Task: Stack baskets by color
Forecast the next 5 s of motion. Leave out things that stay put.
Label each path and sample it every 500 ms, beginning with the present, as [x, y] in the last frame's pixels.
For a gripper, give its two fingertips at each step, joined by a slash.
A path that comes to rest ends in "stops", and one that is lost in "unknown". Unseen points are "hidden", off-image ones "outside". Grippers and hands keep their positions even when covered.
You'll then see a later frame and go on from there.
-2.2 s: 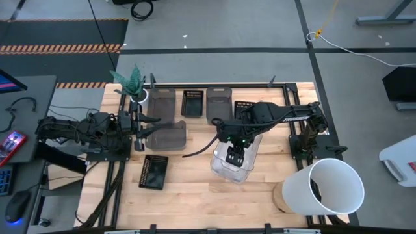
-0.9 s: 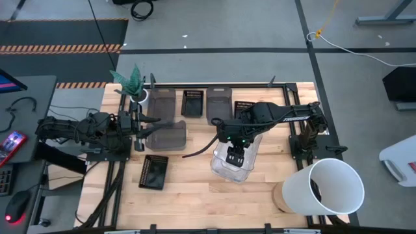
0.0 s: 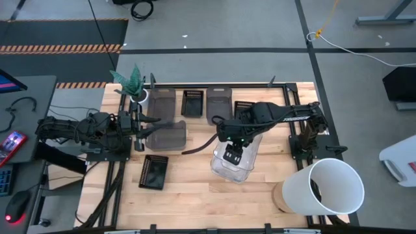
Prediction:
robot's right gripper: [230, 153]/[234, 144] [228, 159]/[234, 148] [231, 164]/[236, 153] [226, 170]/[229, 159] [233, 171]/[236, 159] [234, 168]/[237, 157] [233, 168]/[237, 156] [227, 163]/[232, 153] [222, 159]/[230, 150] [223, 165]/[229, 155] [226, 166]/[232, 157]

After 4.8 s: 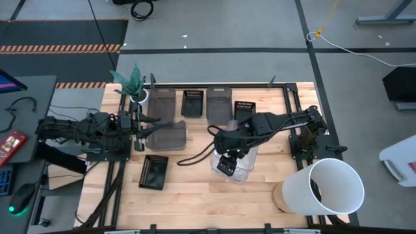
clear plastic bin: [237, 151] [237, 151] [237, 151] [237, 150] [240, 149] [242, 147] [242, 144] [246, 142] [247, 145] [246, 150] [245, 151]
robot's left gripper: [160, 120]/[161, 126] [160, 120]/[161, 126] [160, 120]/[161, 126] [160, 120]/[161, 126] [157, 117]/[157, 123] [160, 121]/[159, 127] [162, 124]/[161, 129] [162, 124]/[161, 129] [162, 124]/[161, 130] [163, 126]/[162, 131] [163, 129]/[163, 134]
robot's right gripper: [223, 166]/[229, 156] [229, 164]/[235, 155] [227, 172]/[232, 164] [229, 170]/[231, 167] [232, 168]/[232, 168] [234, 164]/[234, 164] [233, 160]/[234, 159] [239, 161]/[239, 161] [238, 166]/[239, 166] [230, 174]/[232, 171] [226, 178]/[230, 168]

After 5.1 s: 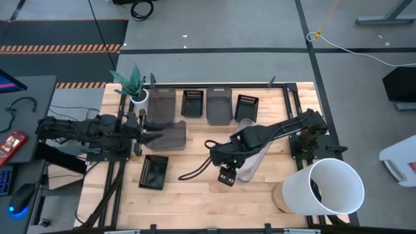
gray translucent basket: [166, 135] [166, 135] [166, 135] [166, 135] [166, 135] [166, 135] [166, 135] [164, 136] [167, 141] [175, 145] [177, 126]
robot's left gripper: [163, 129]/[163, 134] [167, 134]/[167, 139] [171, 141]/[172, 145] [171, 137]/[172, 141] [172, 144]/[173, 152] [181, 137]/[185, 142] [184, 137]/[189, 141] [184, 135]/[189, 138] [186, 149]/[187, 149] [189, 162]/[189, 162] [179, 143]/[179, 143]
robot's right gripper: [225, 176]/[229, 166] [226, 160]/[228, 149] [227, 154]/[229, 144] [228, 156]/[229, 145] [227, 160]/[227, 148] [226, 158]/[227, 147] [230, 154]/[230, 143] [235, 155]/[235, 144] [239, 159]/[238, 148] stops

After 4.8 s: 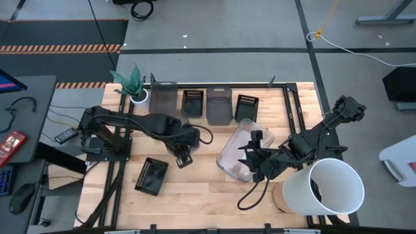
gray translucent basket: [180, 133] [171, 113] [165, 97] [161, 92] [161, 95] [163, 107] [164, 113] stops
gray translucent basket: [163, 100] [163, 100] [163, 100] [163, 100] [163, 102] [163, 110] [164, 115] stops
robot's left gripper: [184, 151]/[184, 151] [171, 133]/[171, 133] [165, 120]/[165, 120] [163, 107]/[163, 107] [158, 112]/[158, 112] [160, 122]/[160, 122] [163, 129]/[164, 132] [177, 116]/[178, 123] [193, 122]/[194, 128] [209, 111]/[211, 116] [218, 117]/[219, 122]
robot's right gripper: [239, 160]/[238, 149] [238, 160]/[238, 149] [238, 161]/[238, 150] [238, 161]/[238, 150] [238, 161]/[238, 150] [238, 161]/[238, 150] [238, 161]/[238, 150] [236, 161]/[236, 150] [219, 134]/[221, 124] [227, 126]/[229, 116] [235, 142]/[237, 132]

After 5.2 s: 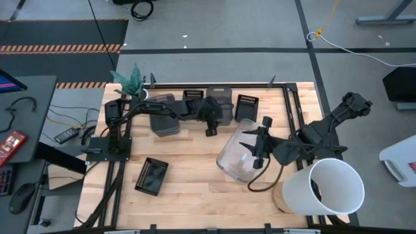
gray translucent basket: [219, 106] [219, 106] [219, 105] [209, 102] [185, 102] [166, 107] [161, 109] [162, 112] [164, 118] stops
robot's left gripper: [221, 115]/[222, 123] [222, 118]/[222, 124] [217, 124]/[217, 124] [214, 122]/[214, 122] [184, 125]/[184, 125] [168, 128]/[168, 128] [161, 128]/[161, 128] [163, 133]/[163, 133] [163, 137]/[164, 139] [172, 133]/[173, 139] [164, 164]/[164, 168]
robot's right gripper: [239, 142]/[241, 133] [242, 145]/[244, 135] [242, 145]/[244, 135] [243, 149]/[245, 139] [245, 153]/[246, 143] stops

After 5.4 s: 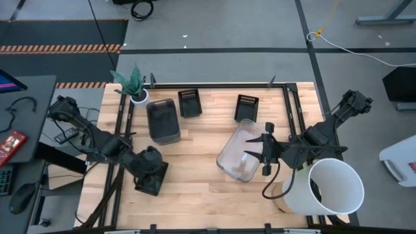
small black basket: [151, 176] [151, 176] [151, 176] [158, 172] [169, 164] [179, 157] [188, 105] [189, 100] stops
robot's left gripper: [158, 177]/[159, 180] [151, 194]/[152, 198] [143, 194]/[143, 203] [147, 191]/[146, 199] [150, 194]/[150, 196] [180, 175]/[180, 176] [193, 118]/[193, 118] [189, 105]/[189, 105] [192, 107]/[192, 107] [192, 112]/[193, 114] [201, 114]/[202, 120]

